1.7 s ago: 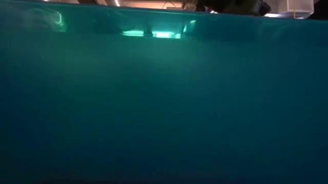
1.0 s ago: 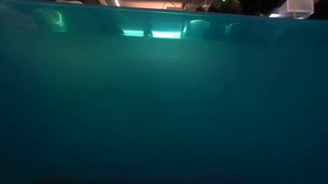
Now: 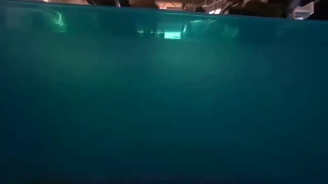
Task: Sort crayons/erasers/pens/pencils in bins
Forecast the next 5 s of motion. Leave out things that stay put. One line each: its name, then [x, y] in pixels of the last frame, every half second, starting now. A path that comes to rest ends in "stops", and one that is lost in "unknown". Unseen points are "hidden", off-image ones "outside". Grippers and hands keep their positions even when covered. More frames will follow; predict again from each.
teal plastic bin: [162, 97] [162, 97] [162, 97] [164, 102] [166, 104] stops

